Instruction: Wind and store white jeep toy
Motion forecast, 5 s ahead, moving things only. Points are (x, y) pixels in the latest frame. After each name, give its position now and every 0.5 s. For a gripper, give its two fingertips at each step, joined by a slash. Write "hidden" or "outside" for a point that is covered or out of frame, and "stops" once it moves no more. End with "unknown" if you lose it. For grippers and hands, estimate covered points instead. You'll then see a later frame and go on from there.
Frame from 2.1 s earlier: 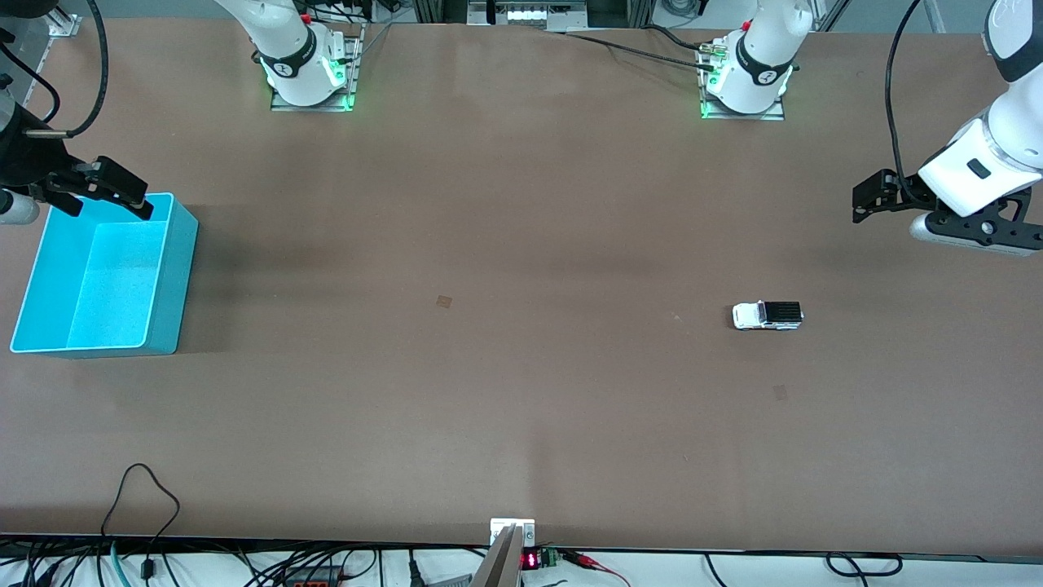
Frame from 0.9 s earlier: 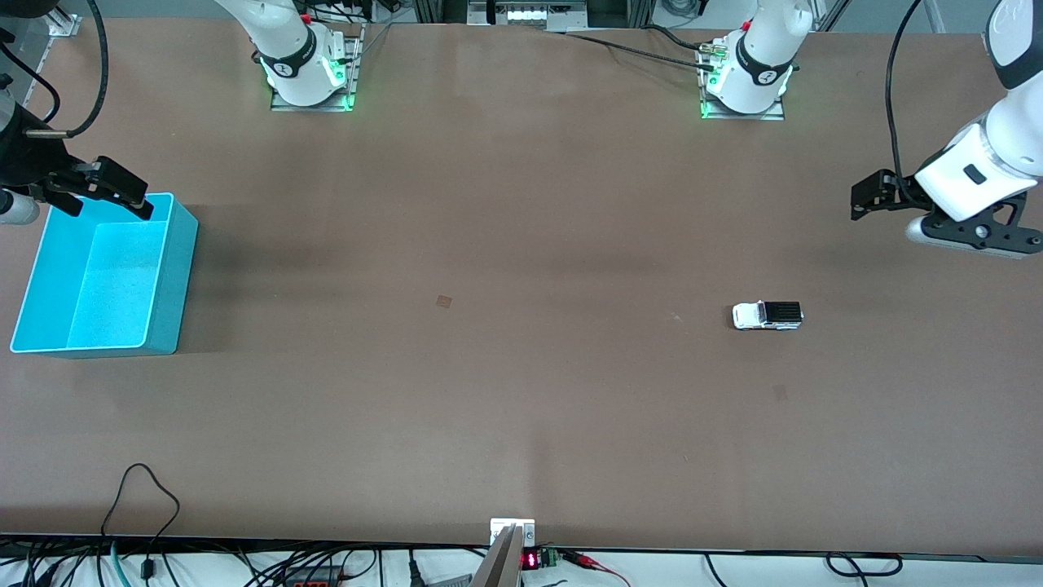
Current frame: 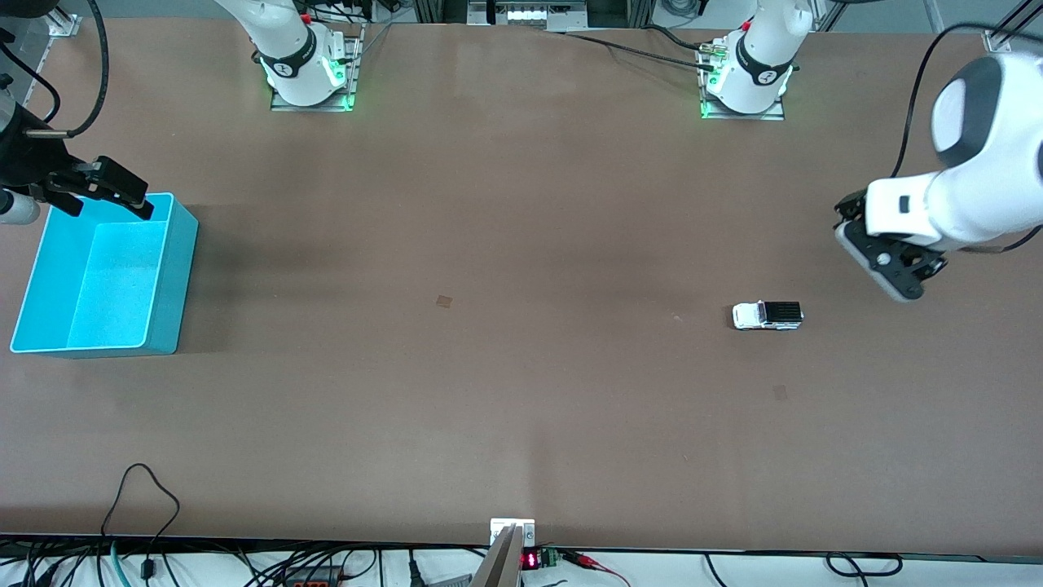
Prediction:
white toy jeep: (768, 315) (768, 315) (768, 315) (768, 315) (768, 315) (768, 315) (774, 314) (802, 313) (835, 313) (851, 313) (854, 313)
robot's left gripper: (840, 226)/(881, 267) (807, 270)/(830, 314) (775, 285)/(785, 326) (765, 291)/(772, 329) (766, 303)/(770, 324) (766, 303)/(770, 324) (770, 302)/(773, 323) (801, 301)/(805, 322) (842, 302)/(847, 323) (850, 301)/(856, 323) (853, 301)/(858, 323)

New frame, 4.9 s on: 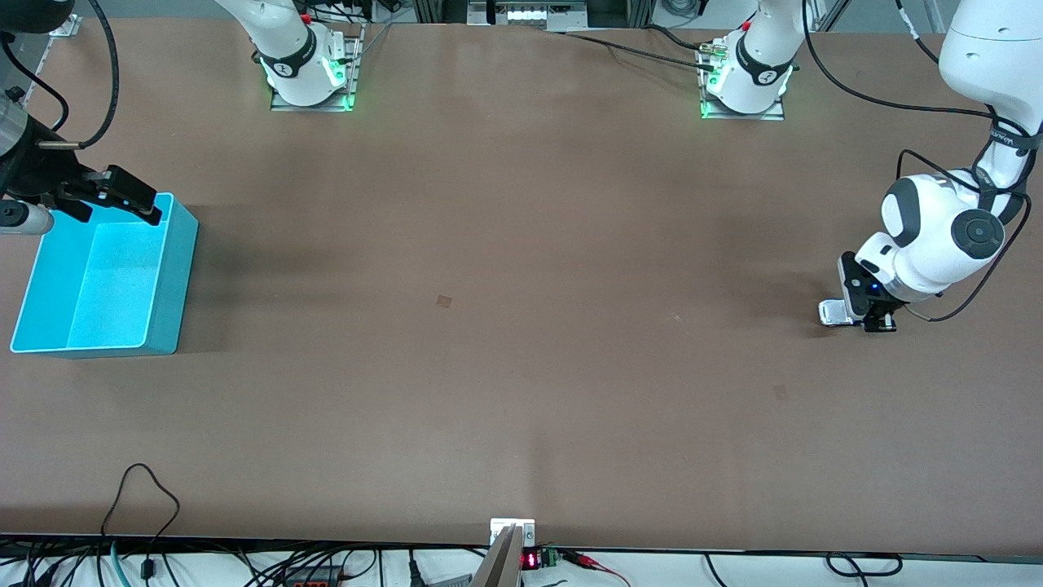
white toy jeep: (854, 313) (854, 313) (843, 312) (832, 310) (783, 311) (709, 313) (620, 314) (535, 315) (456, 317) (384, 318) (347, 318)
robot's left gripper: (853, 301)/(858, 323) (853, 301)/(858, 323) (852, 299)/(858, 326) (867, 287)/(877, 330) (873, 271)/(892, 316) (850, 254)/(888, 294) (824, 266)/(886, 271) (854, 225)/(918, 221) (838, 217)/(902, 215) stops

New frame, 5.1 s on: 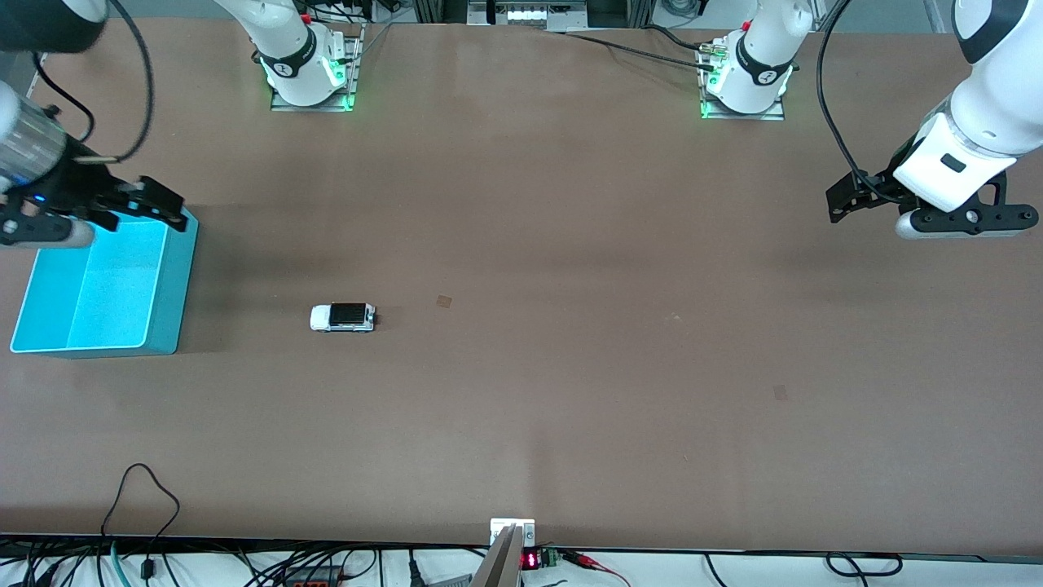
white toy jeep: (342, 318) (342, 318) (342, 318) (342, 318) (342, 318) (342, 319) (333, 325) (285, 335) (193, 314) (112, 275) (108, 262)
robot's right gripper: (120, 226)/(183, 226) (203, 259)/(256, 238) (273, 316)/(293, 270) (316, 328)/(329, 284) (329, 336)/(341, 295) (333, 340)/(345, 300) (337, 334)/(344, 312) (272, 348)/(287, 326) (174, 319)/(200, 305) (89, 275)/(114, 271) (89, 269)/(113, 269)

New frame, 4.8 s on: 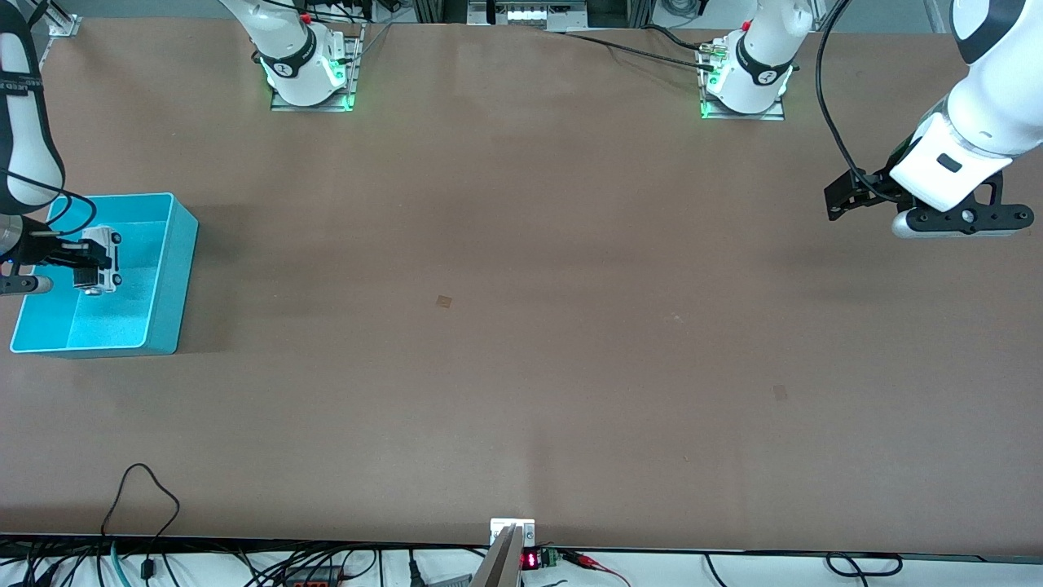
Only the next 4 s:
white toy jeep: (99, 261) (121, 264) (132, 266) stops
robot's right gripper: (83, 265)/(108, 263) (106, 269)/(129, 269) (114, 266)/(139, 266) (71, 268)/(119, 265) (68, 284)/(124, 272) (101, 250)/(161, 239) (94, 209)/(154, 203) (117, 204)/(178, 197) (97, 239)/(159, 234)

